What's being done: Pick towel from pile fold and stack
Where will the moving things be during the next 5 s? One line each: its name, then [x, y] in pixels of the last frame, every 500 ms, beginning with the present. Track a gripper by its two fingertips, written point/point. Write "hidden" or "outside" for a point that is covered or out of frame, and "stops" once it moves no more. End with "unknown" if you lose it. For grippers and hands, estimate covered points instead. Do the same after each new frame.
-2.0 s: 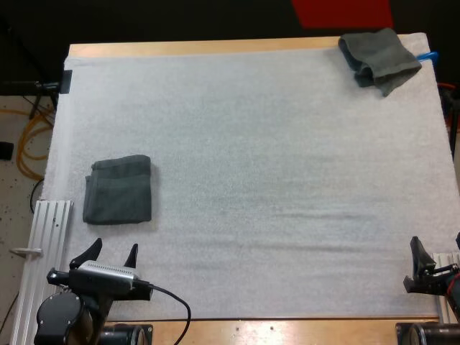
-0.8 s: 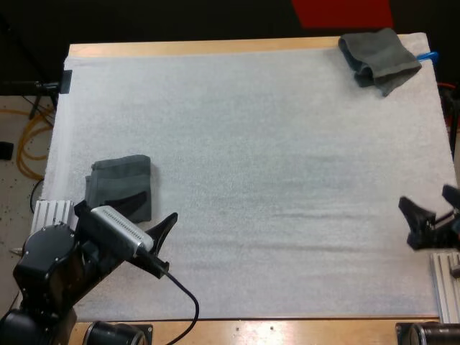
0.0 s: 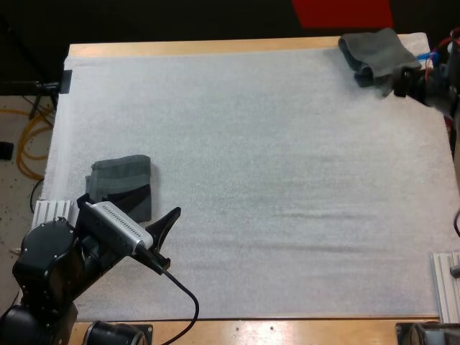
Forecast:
dark gray towel: [379, 59] [379, 59] [378, 59] [379, 56] [381, 60] [336, 137] [286, 190] [264, 204] stops
robot's left gripper: [149, 192]/[177, 210] [149, 191]/[177, 209] [148, 191]/[176, 208] [148, 191]/[175, 208] [148, 191]/[175, 208] [148, 193]/[175, 209] [148, 193]/[175, 209] [148, 193]/[175, 209] [149, 196]/[176, 211] [150, 209]/[176, 224] [150, 226]/[176, 238]
robot's right gripper: [398, 74]/[438, 67] [380, 62]/[411, 67] [377, 58]/[390, 68] [386, 42]/[387, 42] [396, 25]/[396, 25] [348, 123]/[348, 122] [271, 165]/[280, 158] [265, 203]/[297, 172] [297, 234]/[330, 203] [276, 237]/[309, 218] [265, 236]/[288, 232]

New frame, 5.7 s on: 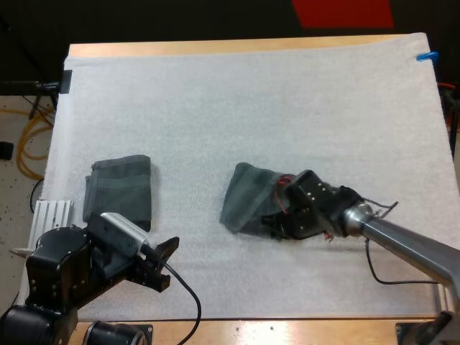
dark gray towel: [264, 203] [286, 163] [316, 133] [300, 161] [272, 181] [245, 201] [239, 206] [239, 206] [239, 206] [240, 206] [247, 204]
robot's left gripper: [150, 226]/[176, 239] [150, 226]/[176, 239] [150, 226]/[176, 239] [150, 226]/[176, 239] [150, 226]/[176, 238] [150, 225]/[176, 238] [147, 226]/[174, 238] [136, 236]/[164, 245] stops
robot's right gripper: [277, 228]/[278, 228] [285, 130]/[286, 129] [318, 106]/[319, 106] [234, 200]/[235, 200] [194, 229]/[196, 226] [191, 233]/[210, 203] [259, 205]/[282, 181] [288, 237]/[312, 220] [273, 236]/[295, 226] [280, 229]/[281, 229] [284, 207]/[285, 206]

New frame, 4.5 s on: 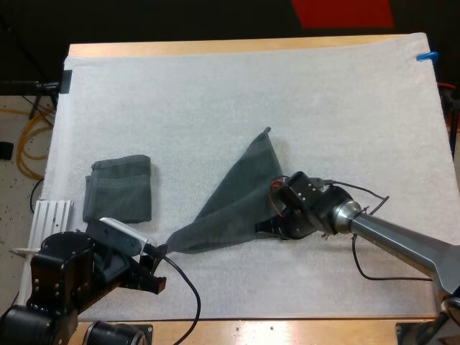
dark gray towel: [240, 206] [247, 204] [253, 205] [253, 197] [253, 181] [252, 164] [251, 163] [250, 166] [258, 190] [265, 211] [264, 214]
robot's left gripper: [136, 236]/[164, 245] [136, 236]/[164, 245] [163, 246]/[187, 255] [184, 250]/[206, 252] [208, 251]/[211, 251] [210, 178]/[211, 178] [199, 128]/[199, 128] [192, 156]/[193, 156] [213, 193]/[213, 193] [226, 204]/[226, 204] [219, 201]/[220, 201]
robot's right gripper: [280, 229]/[281, 229] [284, 207]/[285, 206] [287, 204]/[288, 204] [288, 205]/[289, 205] [288, 205]/[289, 204] [292, 173]/[293, 172] [297, 112]/[298, 111] [303, 151]/[305, 150] [304, 187]/[305, 186] [288, 200]/[289, 199] [269, 200]/[273, 196]

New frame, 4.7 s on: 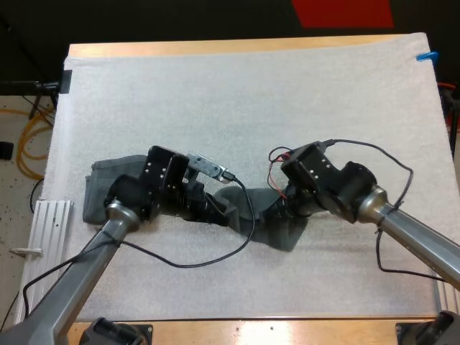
dark gray towel: [267, 215] [262, 213] [255, 208] [253, 208] [252, 208] [252, 208] [272, 188] [322, 138] [317, 156] [276, 220] [267, 238]
robot's left gripper: [227, 204]/[227, 204] [212, 202]/[221, 206] [179, 177]/[199, 189] [164, 205]/[185, 216] [173, 220]/[193, 230] [174, 225]/[193, 235] [174, 225]/[193, 235] [174, 225]/[193, 235] stops
robot's right gripper: [282, 200]/[283, 199] [251, 207]/[267, 190] [258, 189]/[279, 165] [281, 210]/[303, 188] [274, 225]/[294, 208] [265, 232]/[284, 217] [271, 221]/[271, 221] [328, 92]/[328, 91] [302, 160]/[302, 160] [237, 240]/[237, 240] [235, 245]/[253, 213]

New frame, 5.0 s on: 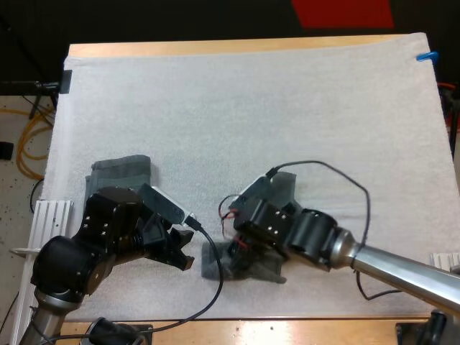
dark gray towel: [267, 238] [267, 238] [267, 238] [267, 238] [267, 237] [249, 175] [254, 161] [267, 163] [284, 172] [309, 193] [323, 205]
robot's left gripper: [174, 222]/[193, 231] [174, 222]/[193, 231] [174, 222]/[193, 231] [174, 222]/[193, 231] [174, 222]/[193, 231] [174, 222]/[193, 231] [174, 222]/[193, 231] [174, 222]/[193, 231] [176, 215]/[195, 225] [176, 214]/[195, 224] [179, 207]/[198, 218]
robot's right gripper: [235, 245]/[253, 213] [277, 178]/[305, 159] [292, 170]/[312, 162] [284, 178]/[302, 171] [283, 179]/[284, 179] [262, 97]/[262, 97] [251, 74]/[251, 74] [327, 158]/[327, 158] [372, 182]/[373, 182] [365, 197]/[374, 193] [348, 201]/[390, 179]

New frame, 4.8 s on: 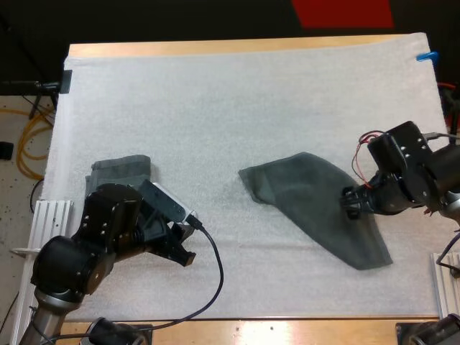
dark gray towel: [323, 205] [323, 205] [323, 205] [323, 205] [323, 205] [318, 194] [413, 167] [343, 208] [287, 233] [278, 236] [277, 236]
robot's left gripper: [177, 213]/[196, 224] [186, 203]/[205, 213] [189, 200]/[208, 210] [191, 212]/[209, 222] [194, 220]/[211, 229] [192, 225]/[209, 234] [190, 231]/[206, 243] [188, 233]/[204, 245] [188, 233]/[204, 244] [184, 231]/[201, 241] [183, 228]/[201, 237]
robot's right gripper: [349, 208]/[390, 188] [350, 203]/[391, 182] [352, 234]/[392, 216] [360, 268]/[394, 253] [358, 259]/[379, 250] [367, 228]/[368, 228] [428, 115]/[428, 114] [307, 185]/[307, 185] [233, 237]/[244, 223] [244, 208]/[269, 181] [279, 181]/[298, 167]

